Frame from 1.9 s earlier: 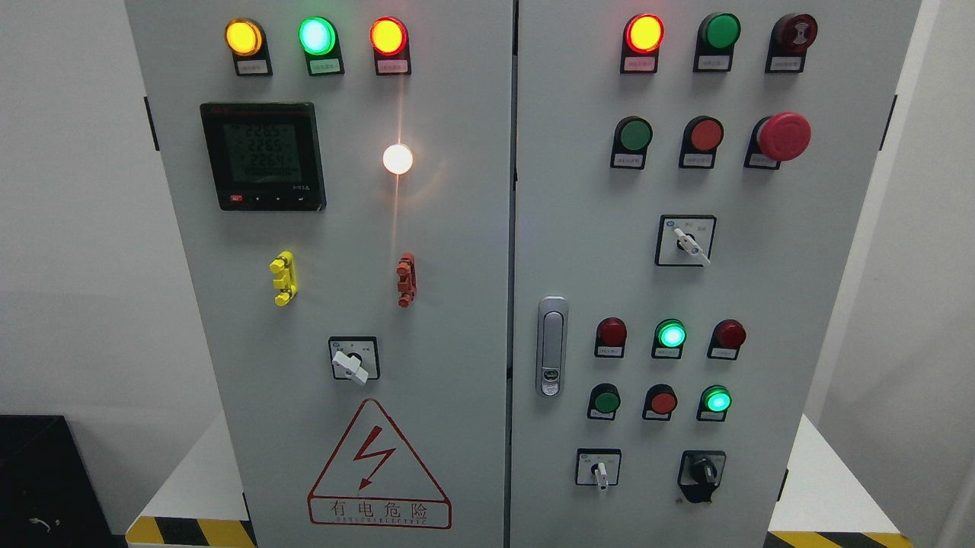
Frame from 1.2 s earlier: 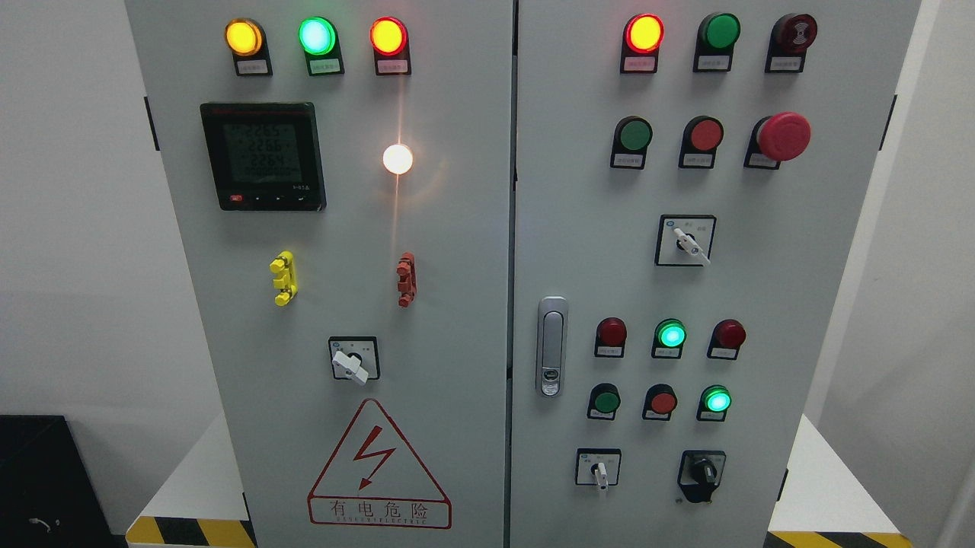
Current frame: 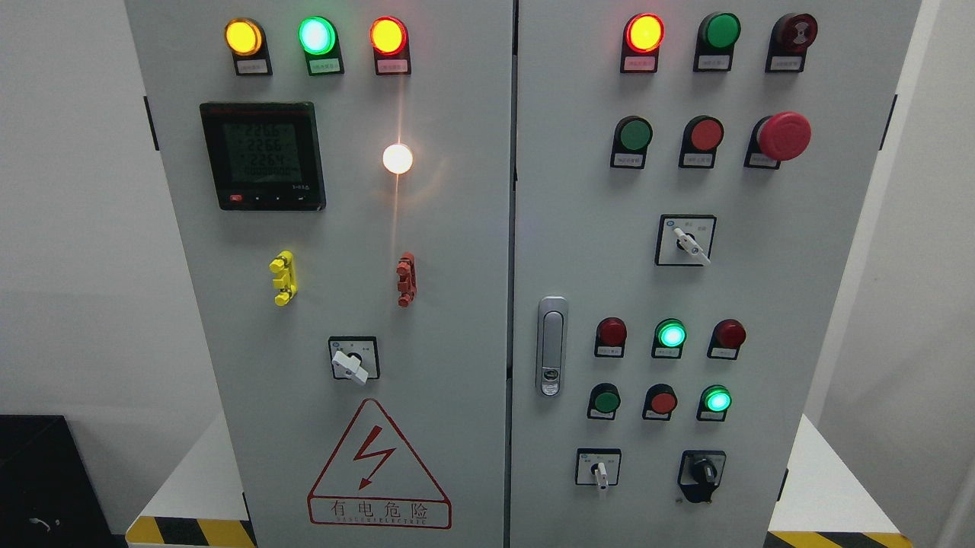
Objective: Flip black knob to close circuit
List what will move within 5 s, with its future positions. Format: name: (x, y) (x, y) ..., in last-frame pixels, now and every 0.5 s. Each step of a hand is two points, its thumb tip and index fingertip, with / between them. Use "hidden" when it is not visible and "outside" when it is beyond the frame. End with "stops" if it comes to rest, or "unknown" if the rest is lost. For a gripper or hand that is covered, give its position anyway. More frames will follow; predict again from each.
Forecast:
grey robot hand: outside outside outside outside outside outside outside (666, 543)/(734, 528) (670, 526)/(741, 513) (673, 508)/(744, 495) (677, 495)/(747, 484)

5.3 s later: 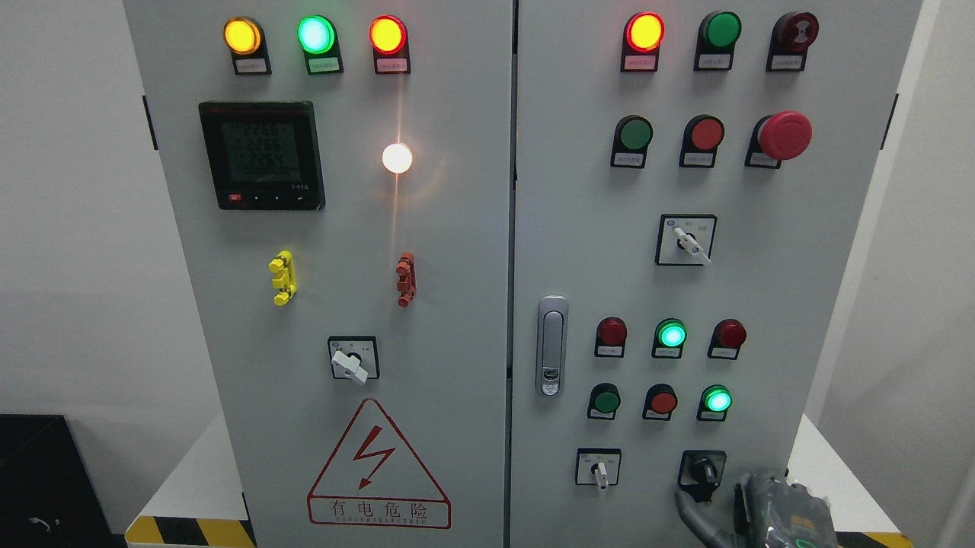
grey robot hand: (679, 492)/(750, 481) (687, 484)/(759, 476) (692, 488)/(765, 480) (703, 494)/(774, 484) (714, 497)/(783, 484) (717, 495)/(786, 482) (714, 494)/(783, 480) (700, 492)/(771, 482) (690, 499)/(762, 491) (682, 509)/(755, 500) (669, 513)/(742, 507)

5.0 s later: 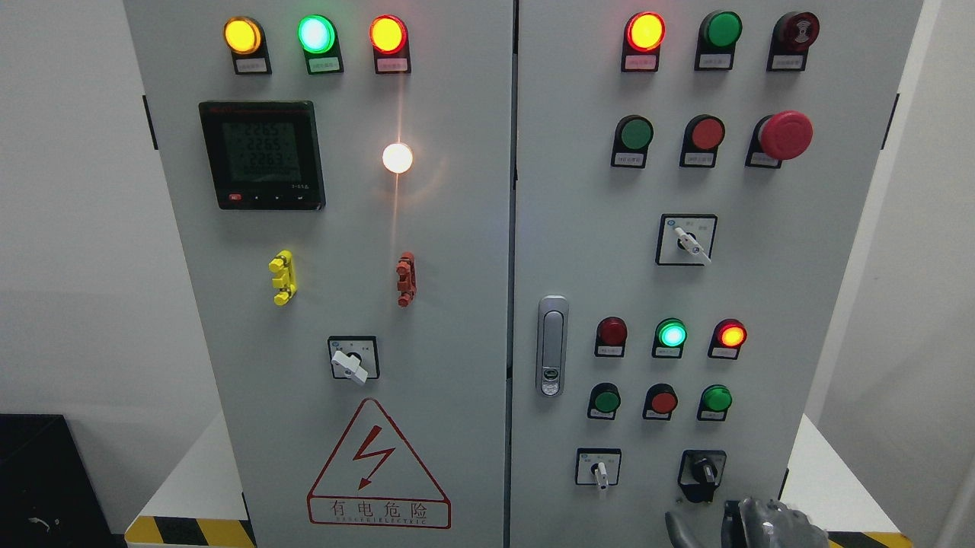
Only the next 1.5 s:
grey robot hand: (669, 513)/(742, 507) (687, 527)/(756, 525) outside outside

